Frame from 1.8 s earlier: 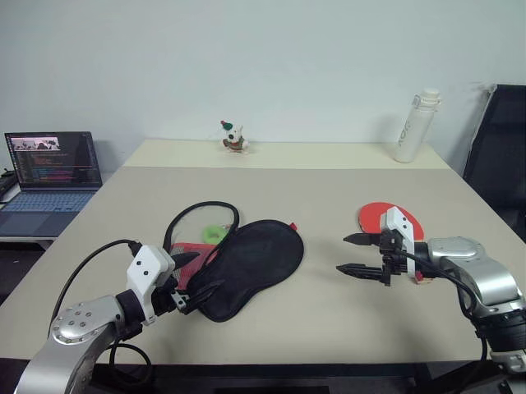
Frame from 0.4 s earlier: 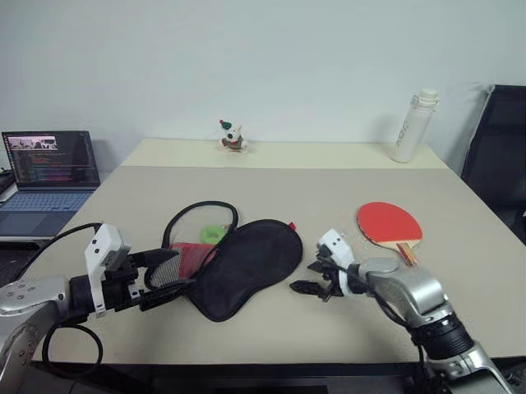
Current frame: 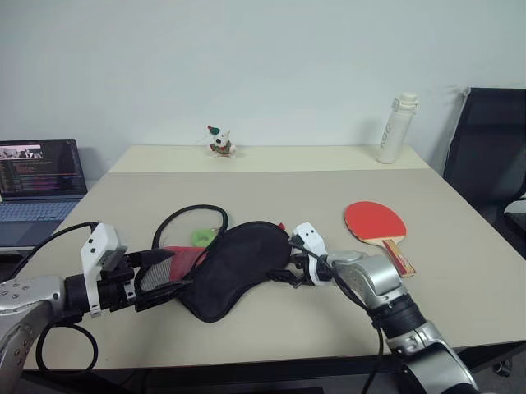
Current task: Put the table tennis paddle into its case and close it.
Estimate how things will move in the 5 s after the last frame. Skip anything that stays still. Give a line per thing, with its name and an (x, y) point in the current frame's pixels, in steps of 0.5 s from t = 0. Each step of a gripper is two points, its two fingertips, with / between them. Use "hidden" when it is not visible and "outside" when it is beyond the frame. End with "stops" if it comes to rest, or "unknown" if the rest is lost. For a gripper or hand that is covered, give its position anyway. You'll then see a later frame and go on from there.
red and black paddle case: (216, 261) (227, 256) (239, 251) (265, 245) (281, 242) (284, 243) (286, 243) stops
green plush zipper pull: (204, 238) (208, 237) (212, 235) (231, 231) (244, 228) (247, 227) stops
left gripper: (176, 253)/(193, 282) (187, 256)/(204, 286) (198, 259)/(215, 290) (221, 257)/(236, 290) (233, 255)/(246, 290) (236, 255)/(250, 289) (238, 255)/(251, 289) (237, 253)/(250, 288) (235, 252)/(248, 287) stops
right gripper: (284, 258)/(266, 274) (285, 254)/(274, 264) (286, 250)/(282, 255) (312, 240)/(310, 244) (330, 230)/(328, 235) (348, 216)/(337, 225) (360, 222)/(340, 234) (350, 247)/(332, 257) (330, 256)/(324, 259) (341, 245)/(337, 249) (360, 229)/(347, 235)

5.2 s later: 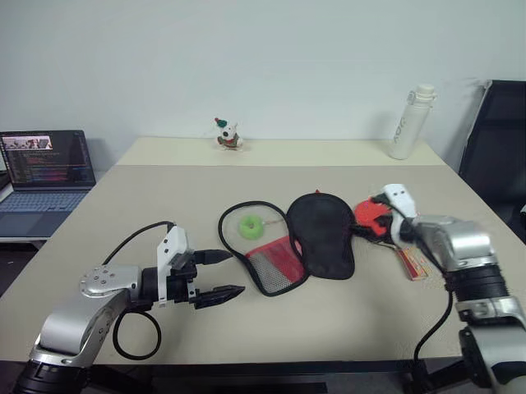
red table tennis paddle: (386, 228) (386, 228) (384, 228) (388, 195) (328, 204) (317, 218) (319, 220) (320, 221) (317, 223) stops
left gripper: (233, 254)/(246, 288) (246, 243)/(256, 278) (248, 242)/(258, 278) (246, 244)/(256, 280) (245, 242)/(258, 277) (243, 244)/(256, 278) (241, 246)/(254, 280) (240, 247)/(254, 282) (226, 250)/(234, 271) (211, 253)/(212, 258) (242, 240)/(241, 243)
right gripper: (372, 219)/(350, 228) (407, 244)/(386, 250) (394, 246)/(385, 249) (394, 215)/(390, 218) (334, 223)/(331, 226) (325, 238)/(322, 241) (326, 241)/(323, 244) (328, 242)/(321, 248) (333, 232)/(320, 245) (336, 221)/(323, 239) (341, 215)/(329, 236)

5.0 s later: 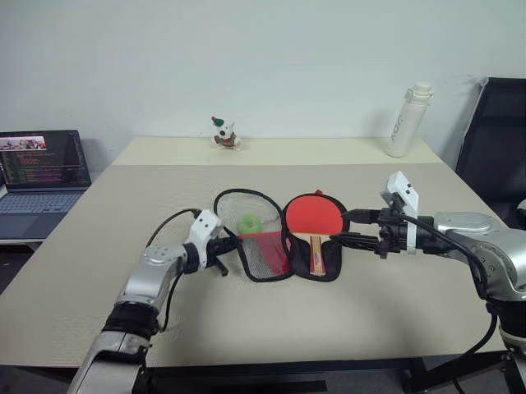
red table tennis paddle: (315, 225) (315, 225) (315, 225) (313, 225) (307, 226) (298, 231) (288, 251) (290, 272) (294, 274) (298, 274) (302, 275)
red and black paddle case: (283, 236) (314, 231) (316, 235) (313, 235) (307, 234) (298, 239) (288, 262) (290, 287) (295, 289) (299, 290) (302, 291)
green plush zipper pull: (251, 227) (251, 227) (251, 227) (249, 227) (243, 228) (238, 230) (235, 233) (240, 236) (244, 235) (249, 235) (253, 235)
left gripper: (242, 240)/(241, 243) (309, 208)/(308, 210) (255, 225)/(254, 227) (234, 232)/(233, 234) (228, 236)/(227, 238) (223, 255)/(223, 257) (222, 286)/(221, 289) (223, 304)/(223, 306) (224, 302)/(223, 304) (224, 299)/(223, 302) (224, 296)/(223, 299)
right gripper: (341, 215)/(329, 236) (372, 212)/(358, 229) (354, 227)/(337, 240) (348, 234)/(329, 242) (327, 240)/(317, 244) (306, 249)/(304, 252) (298, 273)/(296, 276) (303, 297)/(301, 301) (312, 298)/(308, 304) (329, 297)/(316, 305) (345, 295)/(325, 307)

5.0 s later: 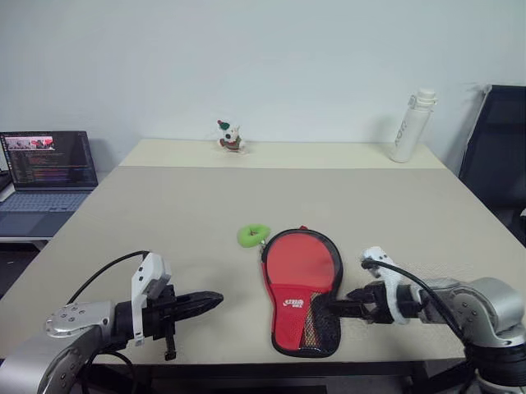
green plush zipper pull: (253, 235) (251, 235) (252, 234) (252, 234) (257, 227) (262, 218) (278, 216) (309, 217) (331, 218) (335, 233) (331, 227)
left gripper: (224, 296)/(223, 299) (228, 276)/(233, 281) (236, 254)/(247, 262) (244, 232)/(261, 244) (250, 227)/(262, 236) (256, 220)/(262, 226) (272, 217)/(275, 221) (302, 215)/(306, 219) (324, 218)/(328, 222) (330, 218)/(340, 234) (274, 194)/(285, 206)
right gripper: (345, 295)/(325, 307) (333, 275)/(316, 291) (313, 267)/(295, 284) (293, 259)/(275, 277) (293, 257)/(274, 275) (292, 255)/(273, 272) (290, 256)/(271, 274) (287, 263)/(268, 281) (287, 263)/(268, 281) (285, 264)/(266, 282) (297, 268)/(277, 286)

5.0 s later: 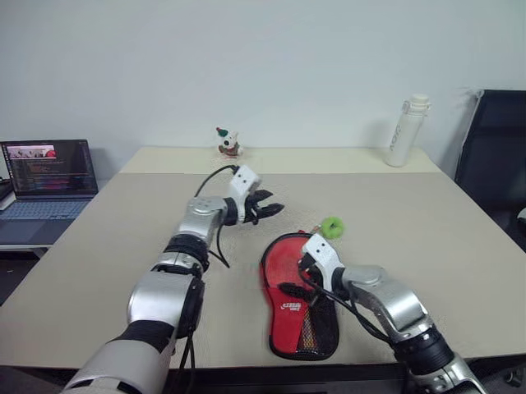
red table tennis paddle: (299, 277) (299, 277) (300, 277) (301, 277) (302, 277) (304, 277) (311, 277) (312, 277) (316, 280) (315, 280) (307, 278)
red and black paddle case: (301, 294) (301, 294) (301, 294) (303, 294) (303, 294) (306, 294) (312, 294) (313, 294) (317, 295) (315, 295) (307, 295)
green plush zipper pull: (331, 227) (331, 227) (332, 221) (331, 223) (332, 221) (344, 224) (368, 242) (381, 294) (386, 361) (368, 387) (342, 382)
left gripper: (274, 194)/(285, 206) (282, 222)/(293, 239) (287, 240)/(297, 257) (289, 250)/(299, 267) (301, 257)/(310, 277) (301, 263)/(309, 282) (311, 257)/(318, 277) (322, 258)/(331, 277) (333, 260)/(340, 280) (326, 259)/(335, 278) (302, 253)/(311, 272)
right gripper: (297, 268)/(277, 286) (316, 231)/(296, 248) (329, 209)/(310, 218) (333, 213)/(319, 219) (329, 215)/(321, 227) (340, 223)/(333, 228) (366, 241)/(360, 245) (374, 295)/(369, 299) (381, 361)/(376, 366) (373, 360)/(368, 370) (345, 268)/(337, 288)

